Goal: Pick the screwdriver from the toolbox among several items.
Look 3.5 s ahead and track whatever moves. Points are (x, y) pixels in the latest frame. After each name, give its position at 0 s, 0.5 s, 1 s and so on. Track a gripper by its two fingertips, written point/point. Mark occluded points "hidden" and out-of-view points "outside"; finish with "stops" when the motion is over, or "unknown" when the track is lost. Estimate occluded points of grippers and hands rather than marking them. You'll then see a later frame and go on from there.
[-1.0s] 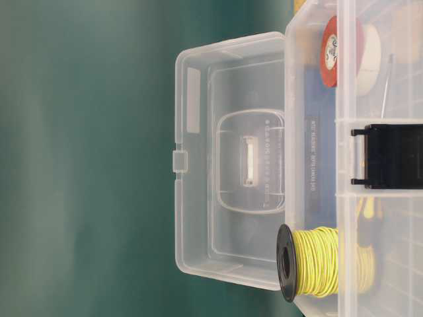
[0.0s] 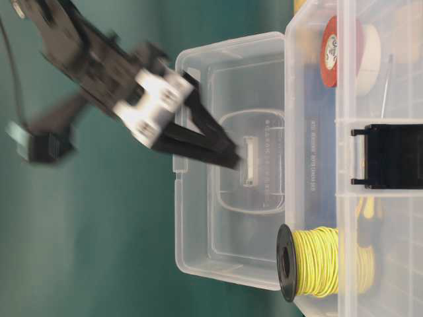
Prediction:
yellow and black screwdriver: (374, 180) (374, 179) (375, 178) (292, 164) (295, 156) hidden hidden hidden
black robot gripper: (239, 166)/(237, 153) (307, 179)/(302, 169) (376, 193)/(367, 185) (297, 178)/(293, 169) (307, 174)/(303, 161) outside outside (223, 46)/(241, 16)

